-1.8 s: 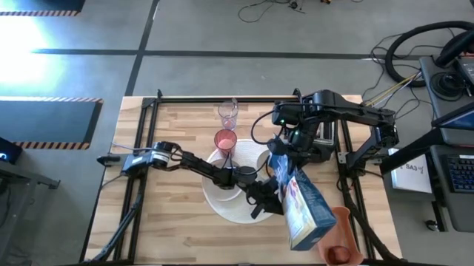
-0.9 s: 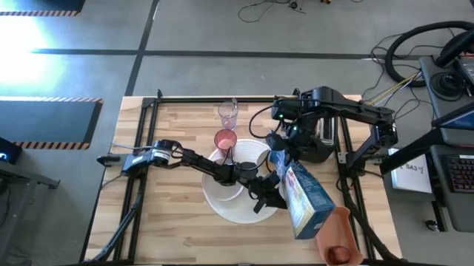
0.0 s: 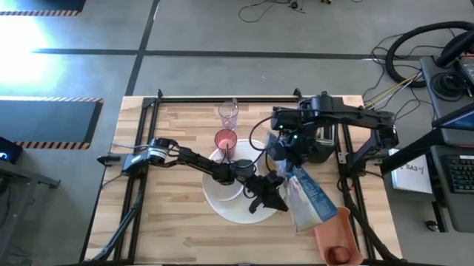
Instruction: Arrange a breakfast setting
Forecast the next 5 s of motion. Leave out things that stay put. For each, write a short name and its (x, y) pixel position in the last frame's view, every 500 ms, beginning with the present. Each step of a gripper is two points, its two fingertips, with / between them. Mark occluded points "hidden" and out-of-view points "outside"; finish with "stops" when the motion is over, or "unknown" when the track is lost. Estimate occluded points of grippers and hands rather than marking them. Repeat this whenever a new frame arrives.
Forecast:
blue cereal box: (299, 188) (296, 188) (298, 183) (295, 179) (295, 178) (295, 182) (290, 185) (286, 186) (280, 183) stops
robot's left gripper: (288, 209)/(288, 209) (275, 205)/(275, 205) (280, 201)/(280, 201) (282, 194)/(282, 194) (282, 182)/(282, 182) (281, 181)/(281, 181) (278, 184)/(278, 184) (273, 182)/(273, 182) (267, 177)/(267, 177) stops
robot's right gripper: (289, 173)/(289, 173) (294, 173)/(295, 173) (296, 169)/(296, 169) (297, 170)/(297, 170) (299, 180)/(300, 179) (296, 192)/(296, 191) (290, 201)/(290, 200) (284, 207)/(284, 207) (278, 205)/(278, 205) (273, 208)/(274, 208) (272, 219)/(273, 219)

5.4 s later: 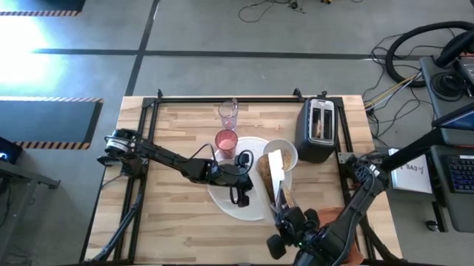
blue cereal box: (278, 188) (281, 189) (283, 190) (286, 193) (286, 195) (285, 194) (285, 194) (285, 194) (286, 197) (285, 201) (278, 198)
robot's left gripper: (263, 182)/(263, 182) (259, 191)/(259, 191) (257, 200)/(253, 208) (261, 185)/(258, 197) (261, 185)/(259, 198) (262, 185)/(260, 197) (264, 182)/(262, 195) (270, 175)/(267, 188) (274, 179)/(270, 190) (268, 193)/(268, 194) (257, 211)/(257, 211)
robot's right gripper: (278, 227)/(279, 226) (285, 227)/(286, 226) (287, 226)/(288, 226) (293, 232)/(294, 231) (296, 236)/(298, 235) (298, 235)/(301, 232) (297, 236)/(303, 232) (300, 233)/(301, 233) stops

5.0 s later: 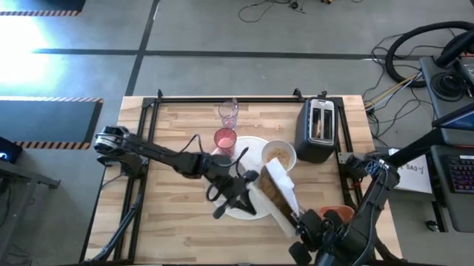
blue cereal box: (278, 198) (279, 198) (280, 198) (281, 197) (281, 197) (281, 197) (281, 198) (283, 201) (285, 204) (287, 205) (280, 204)
robot's left gripper: (257, 211)/(257, 211) (248, 204)/(248, 205) (244, 209)/(241, 212) (246, 207)/(242, 212) (254, 190)/(249, 198) (262, 174)/(256, 185) (264, 180)/(256, 193) (267, 187)/(256, 199) (270, 187)/(260, 200) (275, 190)/(267, 201) (267, 200)/(266, 200)

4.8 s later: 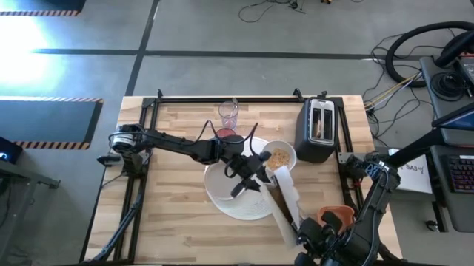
blue cereal box: (286, 205) (270, 202) (254, 200) (238, 197) (226, 198) (222, 188) (221, 183) (221, 185) (224, 191) (235, 209) (244, 221)
empty white bowl: (225, 180) (224, 179) (224, 178) (223, 177) (222, 177) (222, 177) (222, 179) (222, 185) (221, 192) stops
robot's left gripper: (272, 195)/(268, 199) (260, 201)/(260, 201) (243, 197)/(243, 197) (222, 194)/(222, 194) (210, 198)/(210, 198) (205, 181)/(205, 181) (208, 173)/(208, 173) (207, 177)/(207, 177) (206, 188)/(206, 189) (216, 200)/(216, 200) (228, 207)/(228, 207)
robot's right gripper: (300, 234)/(301, 233) (299, 233)/(300, 232) (284, 224)/(285, 223) (261, 216)/(261, 215) (250, 214)/(250, 213) (238, 201)/(238, 200) (235, 194)/(235, 193) (231, 205)/(231, 204) (237, 207)/(237, 206) (244, 227)/(244, 226) (251, 236)/(251, 235)

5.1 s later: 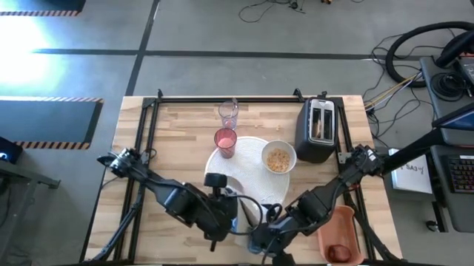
blue cereal box: (246, 223) (247, 224) (247, 223) (247, 222) (246, 216) (242, 213) (238, 210) (237, 208) (238, 208) (238, 208) (234, 209)
empty white bowl: (224, 194) (224, 193) (223, 193) (219, 190) (214, 186) stops
robot's left gripper: (229, 209)/(229, 209) (229, 210)/(229, 210) (231, 214)/(231, 214) (230, 214)/(230, 214) (227, 217)/(227, 217) (219, 212)/(218, 220) (210, 211)/(208, 226) (206, 205)/(207, 220) (198, 209)/(201, 224) (195, 205)/(198, 219) (195, 196)/(196, 210)
robot's right gripper: (253, 238)/(253, 237) (255, 238)/(255, 237) (261, 245)/(261, 244) (266, 246)/(263, 237) (274, 228)/(273, 217) (271, 224)/(271, 214) (274, 221)/(274, 210) (279, 216)/(280, 205) (279, 216)/(280, 205) (278, 216)/(279, 206) (269, 223)/(270, 212)

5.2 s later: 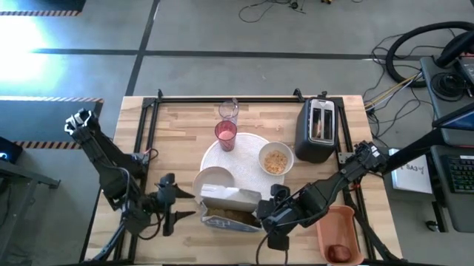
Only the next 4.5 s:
robot's left gripper: (195, 198)/(195, 212) (190, 203)/(189, 217) (192, 206)/(190, 220) (193, 201)/(193, 219) (197, 204)/(194, 228) (199, 201)/(198, 225) (198, 199)/(199, 222) (198, 197)/(201, 219) (197, 197)/(201, 219) (193, 203)/(195, 226)

